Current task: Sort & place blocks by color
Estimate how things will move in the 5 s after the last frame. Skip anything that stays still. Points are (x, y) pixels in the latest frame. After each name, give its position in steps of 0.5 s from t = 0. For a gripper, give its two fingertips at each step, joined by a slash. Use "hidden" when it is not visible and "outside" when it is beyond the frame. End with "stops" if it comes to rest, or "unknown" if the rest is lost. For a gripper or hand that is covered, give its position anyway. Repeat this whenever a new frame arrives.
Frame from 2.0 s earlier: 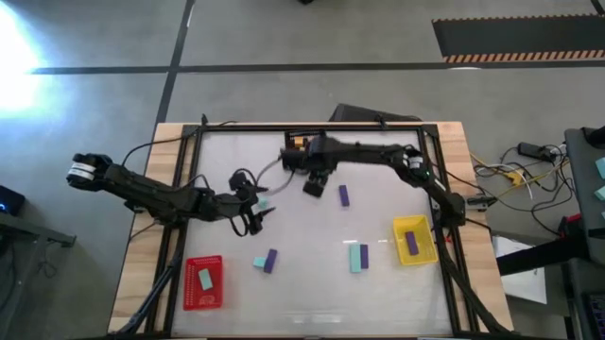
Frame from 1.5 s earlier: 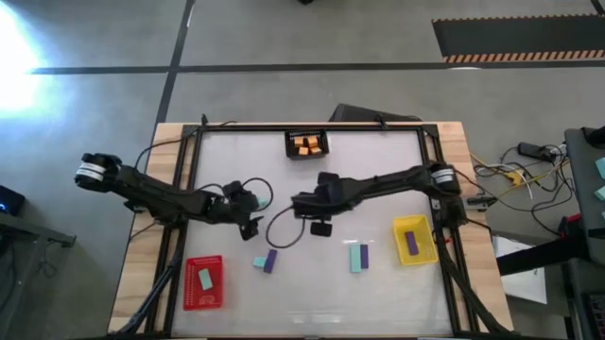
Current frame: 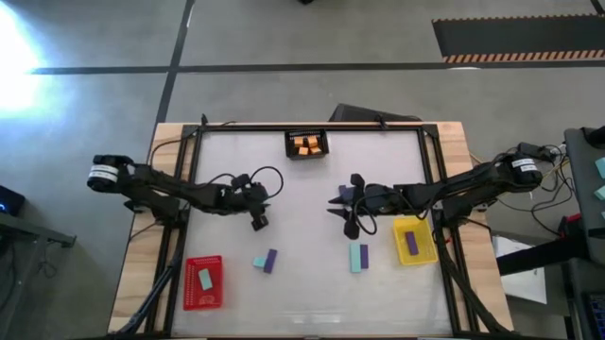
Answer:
short teal block: hidden (264, 232) hidden hidden hidden hidden hidden (198, 282) stops
robot's left gripper: (266, 197)/(268, 203) (269, 226)/(270, 233) (214, 280)/(217, 287) (197, 277)/(201, 285) (196, 274)/(200, 282) (196, 276)/(200, 284) (196, 275)/(203, 289) (252, 242)/(254, 259) (282, 218)/(281, 234) (272, 192)/(274, 208) (271, 192)/(273, 208)
robot's right gripper: (327, 210)/(328, 204) (328, 212)/(329, 206) (328, 217)/(329, 210) (328, 216)/(328, 210) (328, 216)/(328, 210) (328, 216)/(328, 210) (328, 216)/(328, 210) (320, 210)/(321, 204) (314, 169)/(315, 165) (347, 186)/(348, 185) (349, 189)/(350, 188)

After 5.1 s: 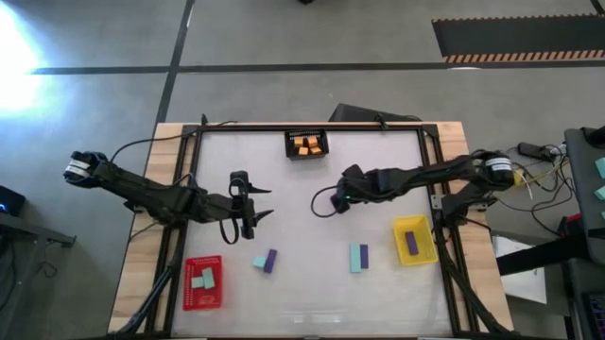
robot's right gripper: (347, 190)/(348, 189) (341, 193)/(348, 188) (340, 195)/(353, 188) (334, 195)/(346, 189) (338, 194)/(343, 192) (341, 192)/(345, 190) (353, 209)/(357, 207) (392, 231)/(397, 230) (406, 235)/(410, 233) (405, 235)/(415, 232) (384, 235)/(393, 231)

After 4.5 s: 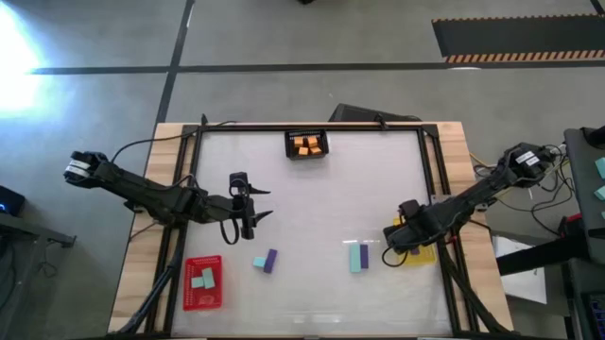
robot's right gripper: (405, 235)/(415, 232) (384, 235)/(393, 231) (365, 259)/(373, 253) (355, 260)/(361, 254) (357, 255)/(357, 255) (343, 249)/(344, 248) (339, 255)/(351, 247) (338, 256)/(350, 249) (339, 254)/(351, 247) (341, 249)/(349, 244) (339, 249)/(345, 245)

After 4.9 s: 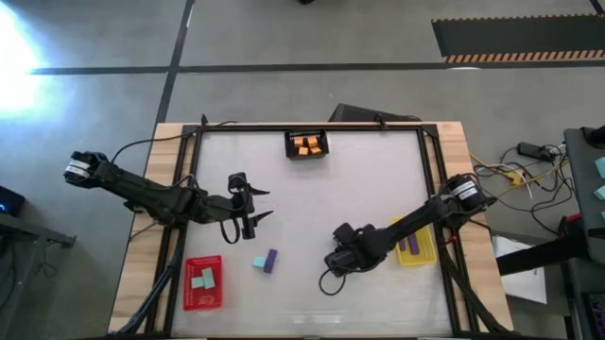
long teal block: hidden (337, 234) (328, 219) (325, 210) (325, 210) (325, 212) (325, 213) (323, 213) (321, 221) (273, 237) hidden
robot's left gripper: (270, 193)/(273, 209) (276, 196)/(279, 213) (287, 211)/(288, 229) (300, 217)/(302, 234) (320, 214)/(324, 230) (329, 209)/(333, 226) (329, 209)/(333, 223) (330, 212)/(332, 220) (323, 220)/(326, 228) (270, 241)/(275, 247) (195, 283)/(203, 288)
robot's right gripper: (341, 249)/(346, 245) (337, 240)/(341, 234) (325, 224)/(327, 216) (323, 214)/(323, 206) (324, 219)/(323, 210) (324, 221)/(323, 212) (324, 220)/(323, 212) (323, 222)/(322, 211) (327, 223)/(325, 206) (332, 222)/(330, 206) (332, 222)/(330, 206)

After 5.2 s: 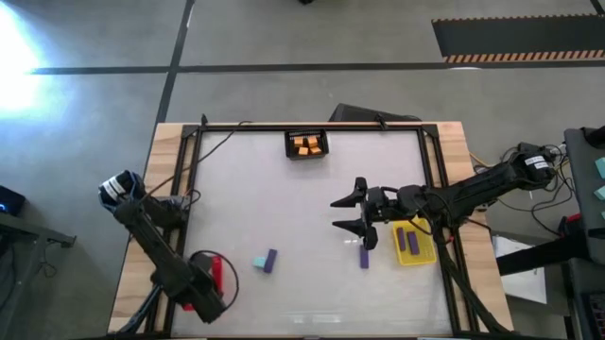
short teal block: (259, 262) (259, 262) (259, 262) (259, 262) hidden hidden hidden hidden (302, 242) (307, 231) (306, 250)
robot's left gripper: (183, 292)/(191, 296) (184, 289)/(195, 294) (186, 287)/(199, 295) (251, 269)/(255, 283) (257, 256)/(257, 271) (265, 255)/(264, 269) (267, 257)/(267, 265) (276, 247)/(276, 254) (301, 238)/(302, 246) (305, 228)/(307, 236) (304, 243)/(306, 252)
robot's right gripper: (332, 222)/(330, 206) (332, 222)/(330, 206) (332, 223)/(330, 207) (332, 223)/(330, 207) (332, 224)/(330, 208) (332, 224)/(330, 208) (332, 224)/(330, 208) (331, 226)/(330, 209) (324, 232)/(322, 214) (324, 238)/(321, 221) (324, 238)/(321, 221)

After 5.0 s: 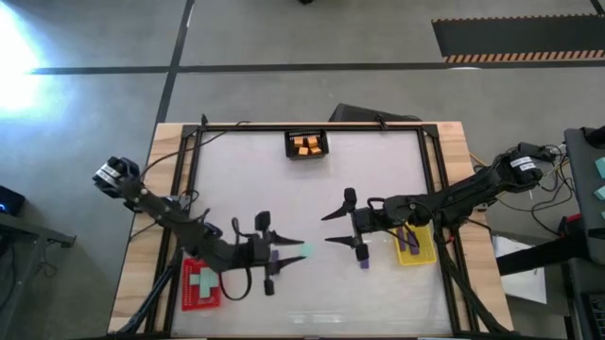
short teal block: (306, 250) hidden hidden hidden hidden hidden hidden (205, 270) stops
robot's left gripper: (304, 243)/(306, 252) (247, 270)/(249, 277) (201, 271)/(205, 277) (198, 264)/(204, 273) (202, 270)/(209, 280) (234, 274)/(240, 285) (268, 274)/(267, 287) (278, 269)/(270, 277) (281, 261)/(270, 269) (284, 259)/(269, 267) (280, 262)/(270, 267)

